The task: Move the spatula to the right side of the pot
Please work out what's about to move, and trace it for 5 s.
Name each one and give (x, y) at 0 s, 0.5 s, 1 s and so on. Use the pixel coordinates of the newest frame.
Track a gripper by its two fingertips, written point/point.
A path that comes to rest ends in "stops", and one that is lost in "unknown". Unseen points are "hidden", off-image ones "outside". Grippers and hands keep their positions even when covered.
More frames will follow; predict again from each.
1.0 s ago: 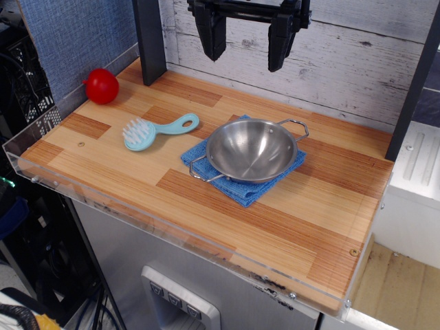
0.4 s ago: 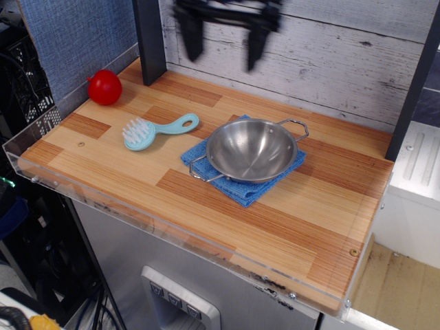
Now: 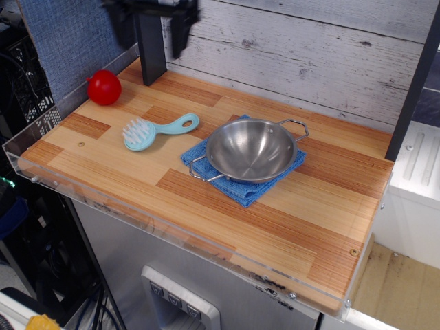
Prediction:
light blue scrub brush: (157, 131) (157, 131) (157, 131) (154, 131) (137, 133) (134, 118) (148, 71) (237, 108) (326, 144) (330, 171) (324, 184)
black robot gripper: (125, 48)/(177, 57) (118, 89)/(159, 100) (128, 114)/(166, 122) (129, 135)/(162, 144) (129, 135)/(149, 142) (124, 119)/(146, 124) (135, 71)/(164, 76) (222, 108)/(252, 113) (309, 145)/(340, 150) (314, 171)/(344, 177) (310, 184)/(338, 191)

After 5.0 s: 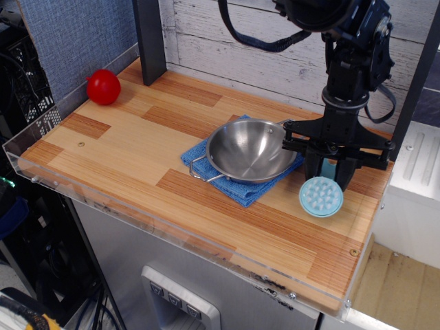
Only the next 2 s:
black robot gripper: (310, 184)/(338, 191) (308, 185)/(341, 194) (301, 164)/(360, 179) (252, 96)/(315, 106) (213, 60)/(272, 69)

